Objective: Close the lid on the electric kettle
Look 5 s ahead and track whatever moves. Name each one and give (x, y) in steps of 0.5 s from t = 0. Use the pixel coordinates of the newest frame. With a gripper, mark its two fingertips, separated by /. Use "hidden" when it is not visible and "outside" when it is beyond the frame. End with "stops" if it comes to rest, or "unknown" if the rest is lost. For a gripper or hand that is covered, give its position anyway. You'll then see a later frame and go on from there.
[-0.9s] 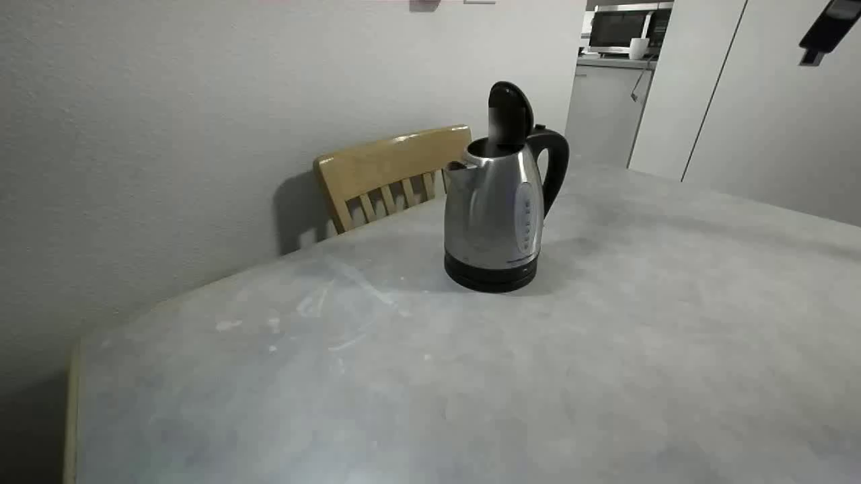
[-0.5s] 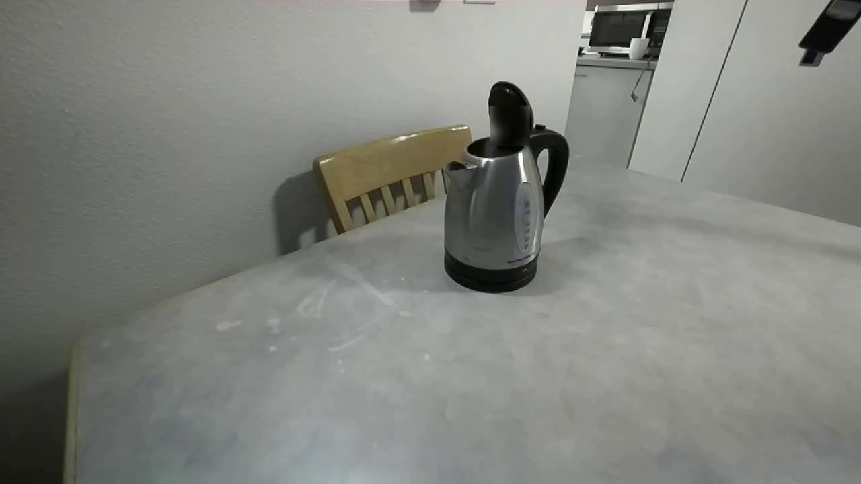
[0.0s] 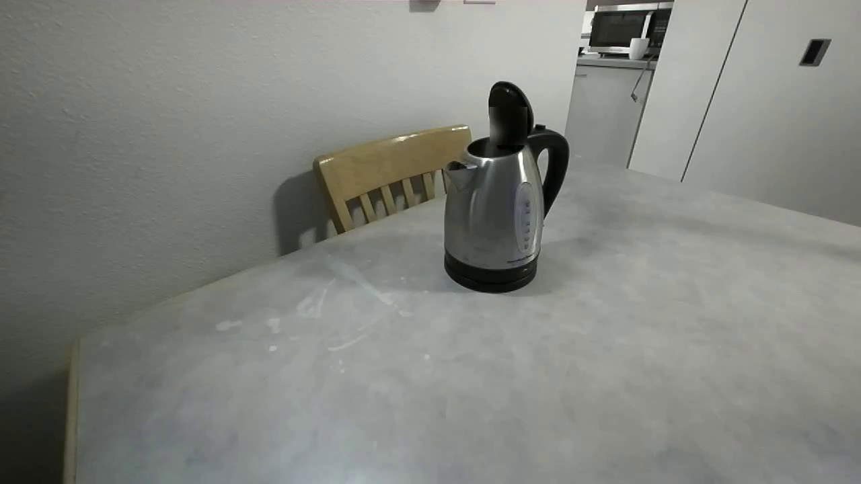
gripper: outside outside outside outside outside (668, 26)/(625, 25) (688, 32)/(642, 38) (688, 32)/(641, 36) (651, 52)/(611, 53) (583, 89)/(569, 91) (533, 96)/(532, 96)

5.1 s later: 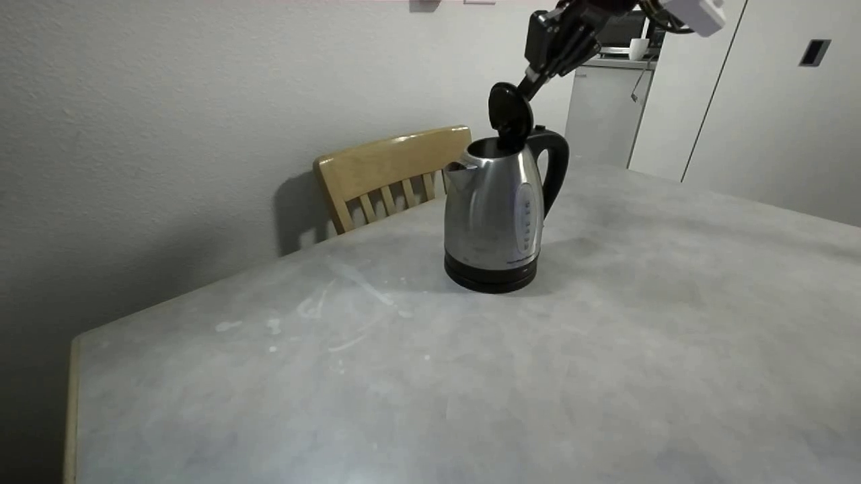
black kettle lid: (510, 114) (504, 121) (498, 130) (495, 144) (500, 144) stops
gripper: (522, 96)/(522, 96) (497, 99)/(497, 99) (498, 121)/(498, 121) (500, 138)/(500, 138) (505, 139)/(504, 139) (507, 140)/(507, 140) (507, 141)/(506, 141) (500, 140)/(499, 140) (488, 135)/(488, 135) (515, 111)/(515, 111) (530, 93)/(530, 94)

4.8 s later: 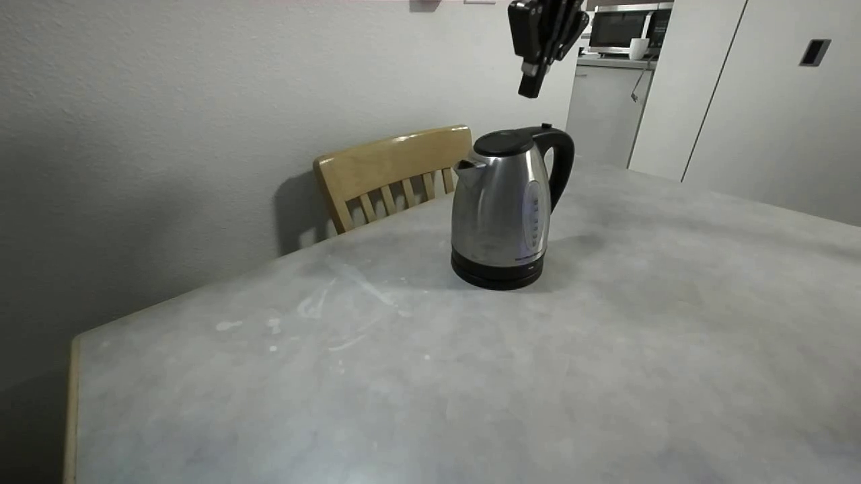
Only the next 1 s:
gripper: (526, 96)/(526, 96) (538, 96)/(528, 97) (551, 95)/(520, 98)

